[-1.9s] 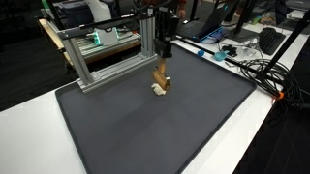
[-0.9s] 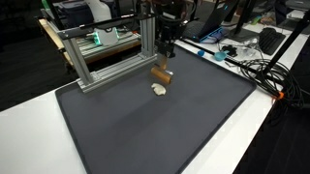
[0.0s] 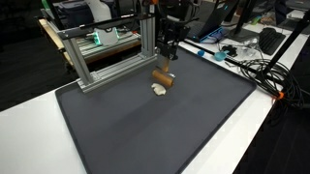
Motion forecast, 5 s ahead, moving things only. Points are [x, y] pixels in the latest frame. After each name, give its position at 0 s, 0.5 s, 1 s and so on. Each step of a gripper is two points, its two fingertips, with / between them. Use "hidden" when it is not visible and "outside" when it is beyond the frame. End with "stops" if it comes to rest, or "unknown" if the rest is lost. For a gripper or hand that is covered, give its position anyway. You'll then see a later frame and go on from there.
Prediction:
wooden hand roller: [164, 75] [164, 77] [163, 79] [163, 81] [161, 83] [158, 83] [160, 83] [157, 85] [157, 85] [153, 87] [147, 87]
gripper: [172, 51]/[165, 47] [175, 52]/[167, 49] [174, 57]/[167, 53] [174, 60]/[168, 56] [172, 62]/[166, 57] [166, 62]/[159, 57] [166, 62]/[160, 57] [164, 63]/[158, 58] [164, 63]/[158, 58] [163, 64]/[157, 60] [159, 69]/[153, 64]

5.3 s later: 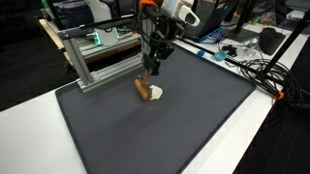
wooden hand roller: [143, 87] [145, 75] [150, 77] [156, 86] [156, 85] [155, 85] [155, 87] [154, 90] [157, 90] [154, 91] [150, 91]
gripper: [155, 66]/[150, 60] [155, 46]/[153, 40] [163, 51]/[162, 46] [165, 59]/[167, 55] [163, 63]/[165, 58] [163, 57]/[165, 52] [162, 63]/[164, 57] [161, 68]/[163, 62] [166, 68]/[168, 62] [165, 71]/[167, 65] [161, 73]/[164, 66]

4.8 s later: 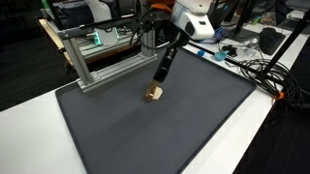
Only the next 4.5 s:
wooden hand roller: [151, 91] [148, 91] [147, 85] [154, 72] [154, 56] [148, 51] [142, 45] [138, 35] [137, 36] [135, 36]
gripper: [162, 72]/[164, 66] [159, 73]/[163, 67] [156, 72]/[161, 67] [152, 35]/[160, 32] [151, 18]/[160, 15] [136, 25]/[144, 22] [129, 11]/[138, 9] [129, 3]/[138, 1] [130, 6]/[139, 5] [126, 9]/[135, 7]

